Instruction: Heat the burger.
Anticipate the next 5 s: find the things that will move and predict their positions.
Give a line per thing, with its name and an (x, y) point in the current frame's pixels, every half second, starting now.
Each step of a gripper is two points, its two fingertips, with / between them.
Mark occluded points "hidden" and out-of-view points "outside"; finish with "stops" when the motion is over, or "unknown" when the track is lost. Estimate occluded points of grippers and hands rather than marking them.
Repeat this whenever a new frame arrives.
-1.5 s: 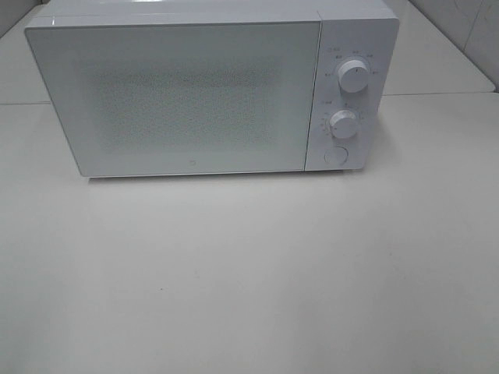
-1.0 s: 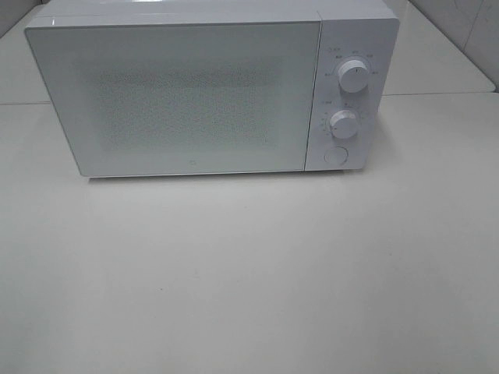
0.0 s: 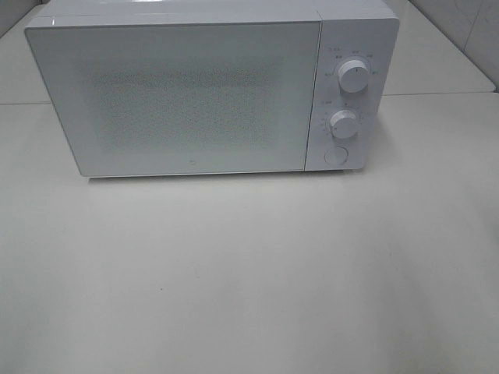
white microwave door: (182, 100) (182, 100) (182, 100) (182, 100) (182, 100) (182, 100) (182, 100) (182, 100) (182, 100) (182, 100) (159, 145)
right gripper: outside outside outside (399, 179)/(399, 186) (368, 165)/(368, 172) (349, 157)/(349, 163) (339, 154)/(339, 160) (333, 153)/(333, 159) (327, 151)/(327, 157) stops

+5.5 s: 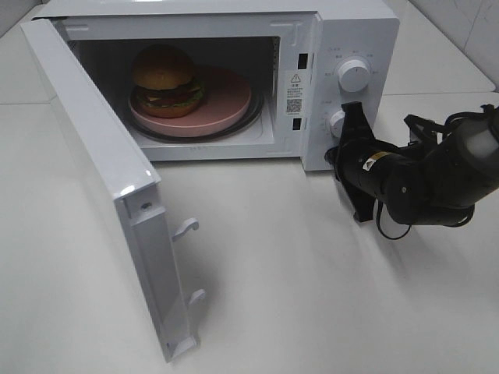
white microwave door: (114, 185) (108, 189) (104, 191) stops
right gripper: (327, 152)/(327, 158) (328, 161)/(328, 167) (337, 167)/(338, 172) (370, 170)/(372, 176) (400, 177)/(402, 184) (406, 175)/(408, 182) (403, 187)/(403, 195) (402, 203)/(402, 210) (377, 194)/(377, 201) (321, 171)/(321, 182) (263, 150)/(264, 166)

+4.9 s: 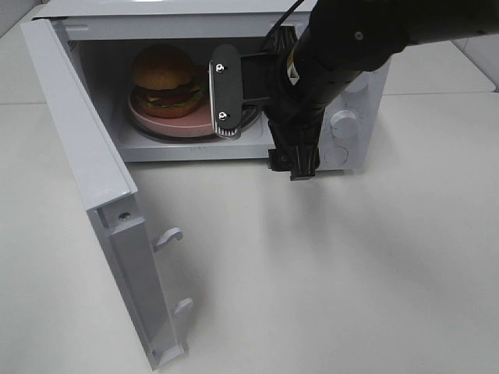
pink plate: (190, 101) (190, 101) (190, 101) (189, 102) (189, 102) (191, 102) (207, 100) (211, 99) (211, 105) (207, 108) (204, 112)
burger: (167, 82) (167, 82) (167, 82) (166, 82) (165, 82) (168, 82) (187, 79) (190, 81) (185, 91) (177, 93) (172, 96)
right gripper: (270, 151)/(271, 168) (237, 143)/(239, 158) (213, 143)/(214, 157) (201, 138)/(203, 153) (190, 134)/(191, 149) (182, 131)/(183, 145) (189, 129)/(189, 139) (195, 129)/(195, 137) (208, 137)/(208, 145) (220, 141)/(220, 149) (236, 147)/(236, 155)

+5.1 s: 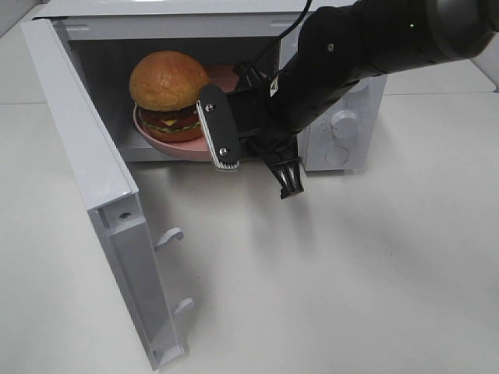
pink plate: (204, 113) (228, 134) (268, 151) (314, 160) (391, 164) (470, 169) (497, 168) (497, 171) hidden hidden hidden
burger: (172, 97) (198, 118) (235, 129) (278, 131) (352, 128) (439, 127) (495, 132) (497, 134) hidden hidden hidden
right gripper: (240, 149)/(240, 157) (278, 170)/(278, 177) (319, 182)/(319, 191) (356, 200)/(356, 209) (426, 212)/(427, 223) (497, 217)/(497, 228) outside outside outside outside (491, 280)/(482, 290)

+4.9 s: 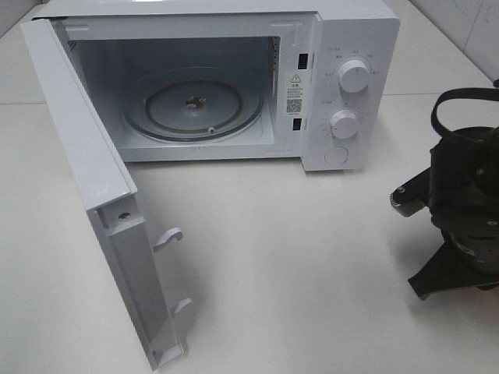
right gripper: (493, 279)/(485, 288) (482, 287)/(469, 298) (479, 272)/(458, 280) (473, 271)/(452, 291) outside outside outside outside outside outside outside

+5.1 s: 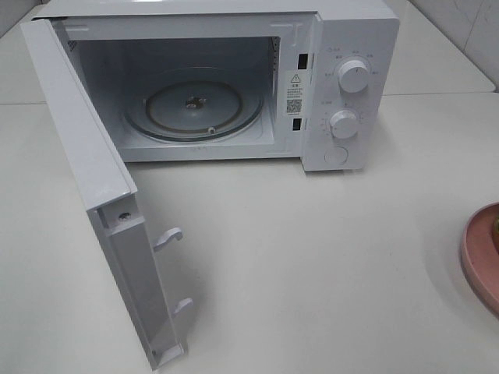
white microwave door: (104, 191) (104, 191) (104, 191) (104, 191) (104, 191) (104, 191) (126, 177) (159, 149) (174, 128) (178, 114) (182, 100)
left gripper: outside outside outside outside outside outside (55, 114)/(56, 154) (100, 111)/(103, 146) (143, 105)/(152, 135) (186, 105)/(201, 129) (228, 104)/(249, 122)

